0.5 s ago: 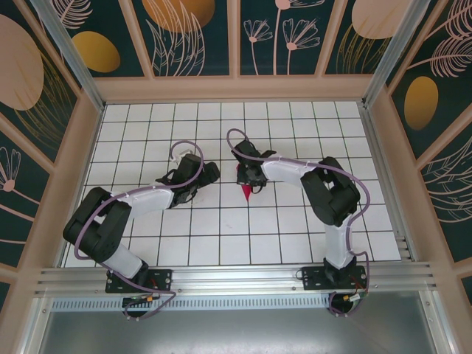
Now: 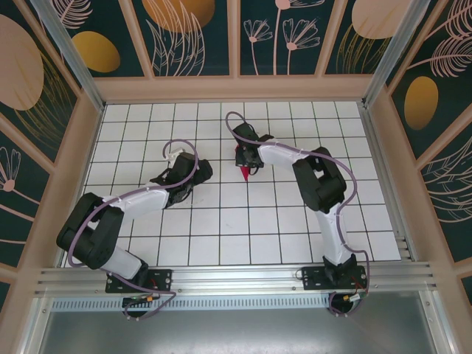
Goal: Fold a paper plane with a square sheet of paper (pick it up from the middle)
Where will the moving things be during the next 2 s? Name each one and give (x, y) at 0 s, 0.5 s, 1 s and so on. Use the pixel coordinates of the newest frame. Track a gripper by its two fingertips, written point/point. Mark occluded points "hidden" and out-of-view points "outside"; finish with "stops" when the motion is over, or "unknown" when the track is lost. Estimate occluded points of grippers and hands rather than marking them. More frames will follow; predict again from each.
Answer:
robot's left gripper: (183, 177)/(204, 167) (182, 178)/(204, 168) (174, 167)/(197, 156) (126, 159)/(149, 145) (109, 177)/(133, 163)
robot's right gripper: (246, 161)/(247, 161) (244, 160)/(247, 160) (240, 136)/(256, 138) (321, 134)/(345, 148) (340, 164)/(363, 177)

